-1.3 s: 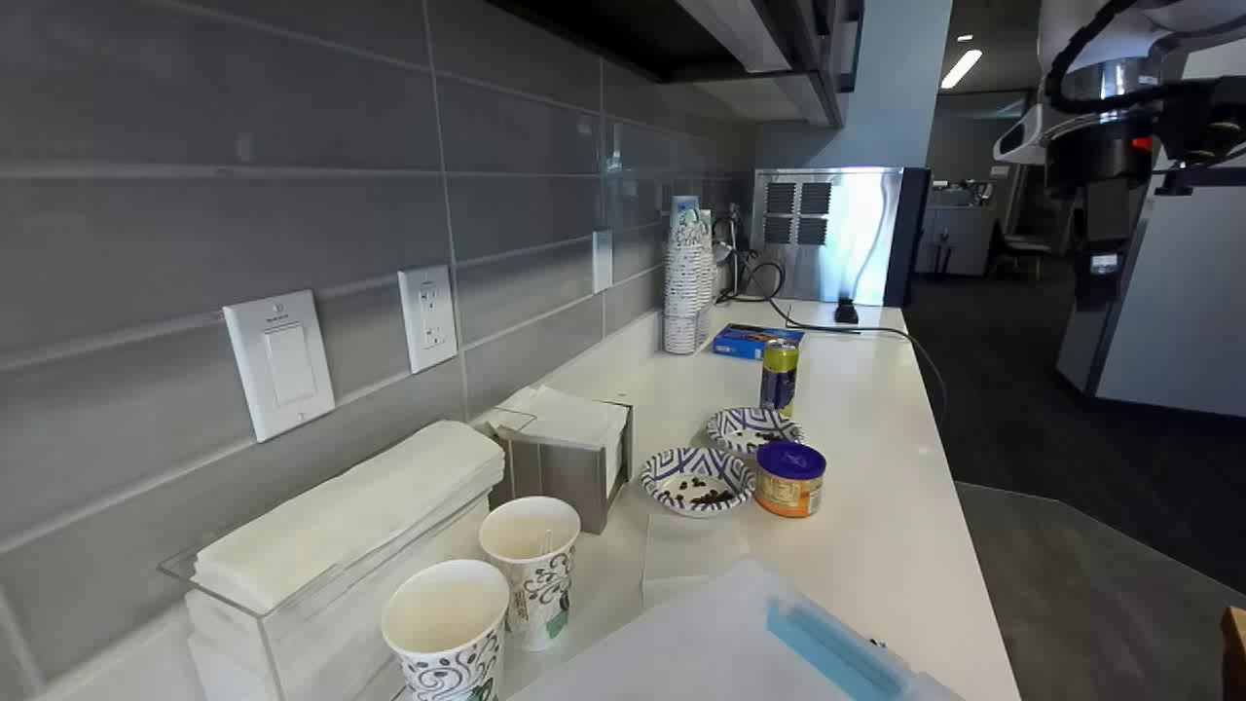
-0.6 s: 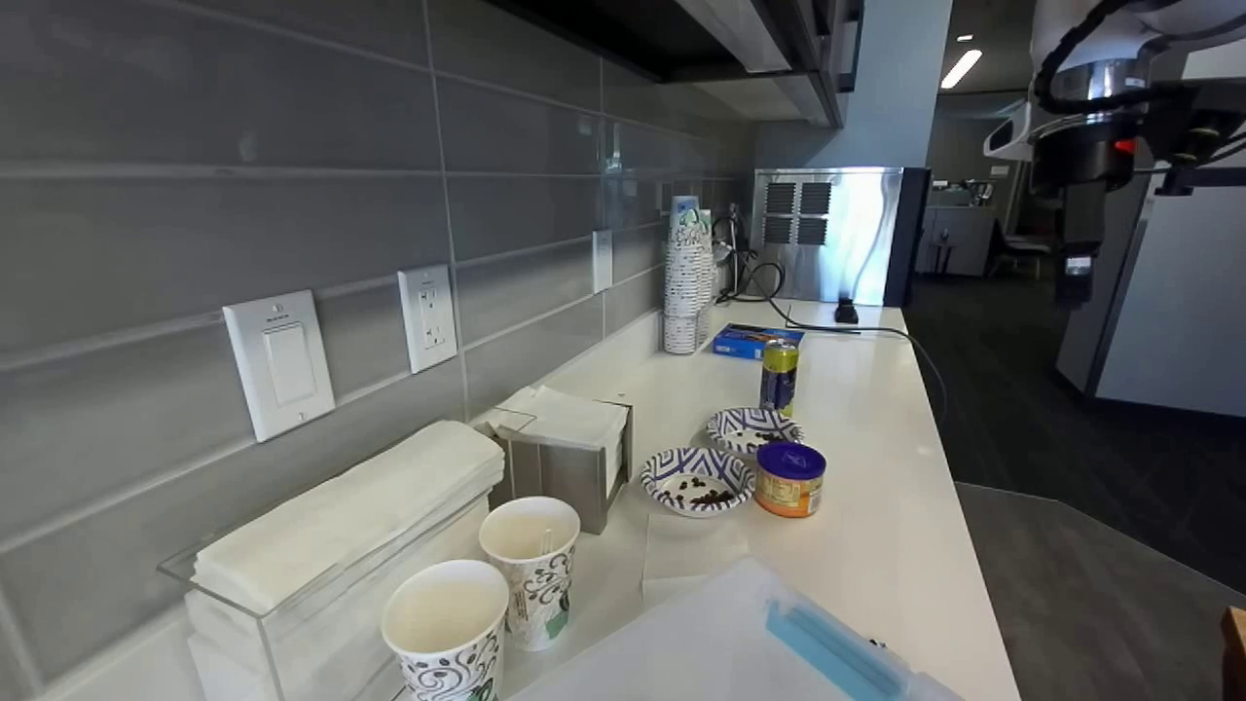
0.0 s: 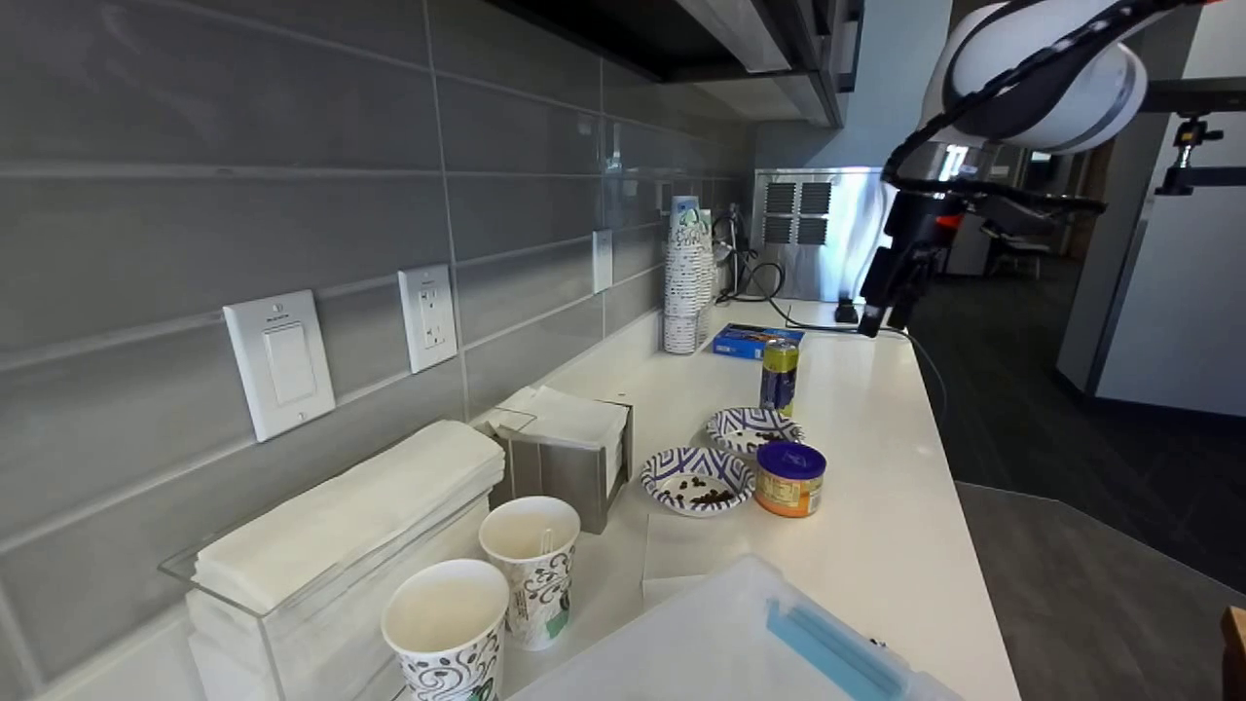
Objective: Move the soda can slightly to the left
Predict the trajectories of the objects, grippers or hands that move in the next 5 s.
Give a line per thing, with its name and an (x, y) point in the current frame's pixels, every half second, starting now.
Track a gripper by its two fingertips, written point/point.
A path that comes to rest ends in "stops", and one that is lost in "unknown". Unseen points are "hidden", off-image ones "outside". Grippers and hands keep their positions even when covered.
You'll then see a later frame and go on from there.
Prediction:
yellow and blue soda can: (779, 380) (779, 380) (779, 380) (779, 380) (779, 380) (779, 380) (780, 380) (783, 378) (794, 358) (825, 352) (877, 385)
gripper: (899, 328)/(874, 336) (834, 322)/(791, 325) (824, 317)/(774, 313) (819, 329)/(769, 322) (817, 342)/(768, 335) (812, 350)/(762, 344) (800, 354)/(767, 352) (803, 353)/(770, 353) (810, 327)/(778, 328) (837, 309)/(809, 309) (885, 328)/(870, 329)

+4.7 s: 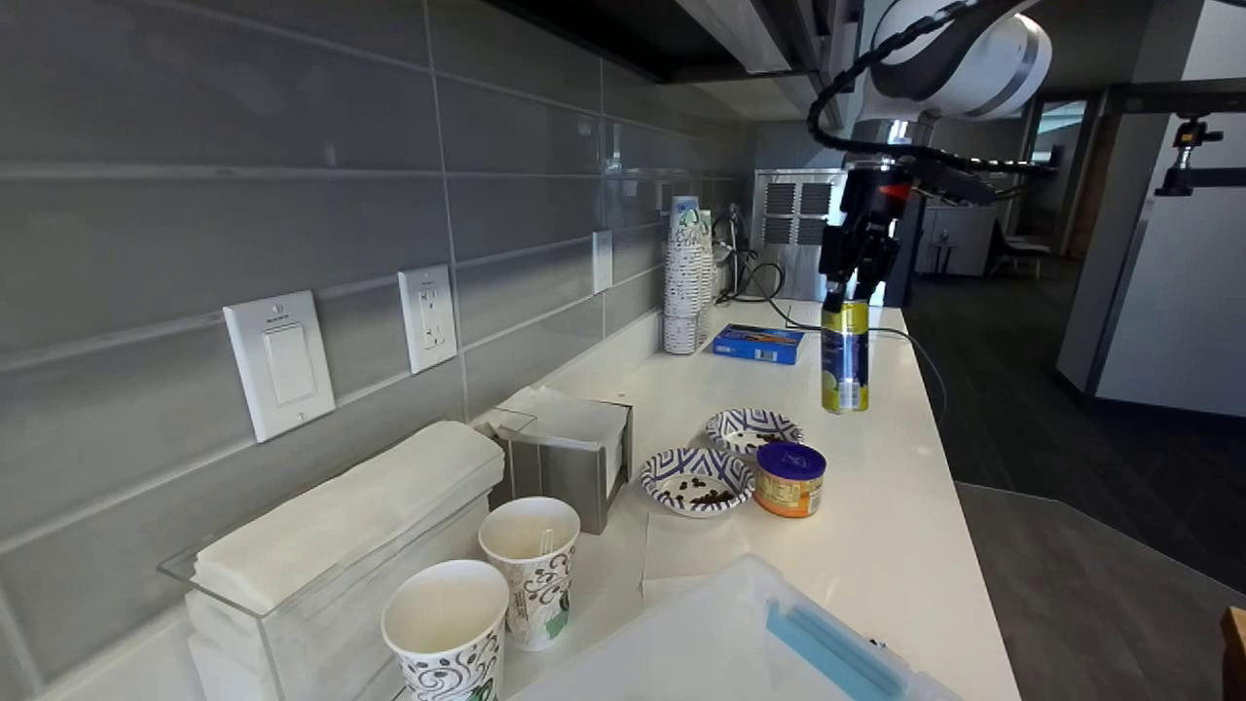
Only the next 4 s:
yellow and blue soda can: (845, 356) (905, 409) (917, 455) (895, 481) (872, 486) (859, 495) (850, 498) stops
gripper: (858, 313)/(835, 313) (902, 352)/(899, 356) (908, 398)/(933, 411) (890, 427)/(921, 450) (871, 431)/(899, 457) (863, 440)/(886, 466) (850, 439)/(872, 465) (841, 401)/(861, 433) (878, 356)/(909, 383)

